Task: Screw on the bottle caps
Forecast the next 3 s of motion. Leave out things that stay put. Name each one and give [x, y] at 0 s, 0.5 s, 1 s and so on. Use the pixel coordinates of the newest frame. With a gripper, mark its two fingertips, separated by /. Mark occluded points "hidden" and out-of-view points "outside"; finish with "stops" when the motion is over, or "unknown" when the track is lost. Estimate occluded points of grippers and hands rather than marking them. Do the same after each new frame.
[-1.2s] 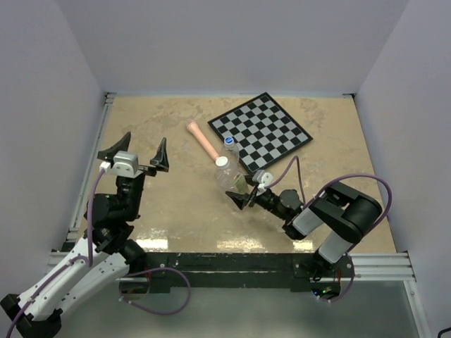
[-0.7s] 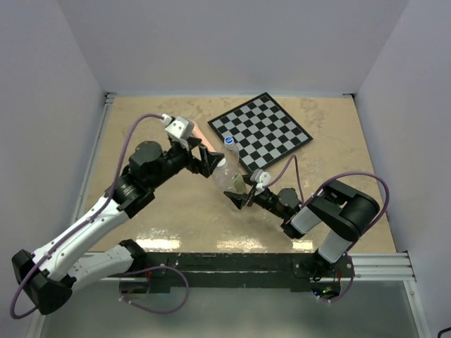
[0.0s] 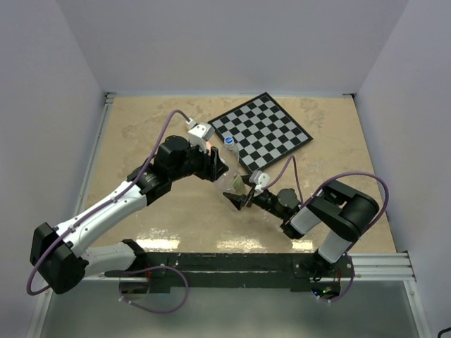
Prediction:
clear bottle with white cap: [230, 177] [227, 182] [210, 171] [206, 170] stops
robot's left gripper: [215, 161]/[227, 167] [214, 163]/[223, 168] [196, 149]/[206, 153] [197, 148]/[207, 152] [186, 144]/[210, 154] [140, 137]/[169, 139] [98, 158]/[128, 152]
robot's right gripper: [224, 194]/[233, 180] [223, 195]/[232, 181] [232, 177]/[250, 157] [263, 168]/[284, 155] [282, 161]/[305, 155] [325, 158]/[343, 158] [345, 158]/[362, 165]

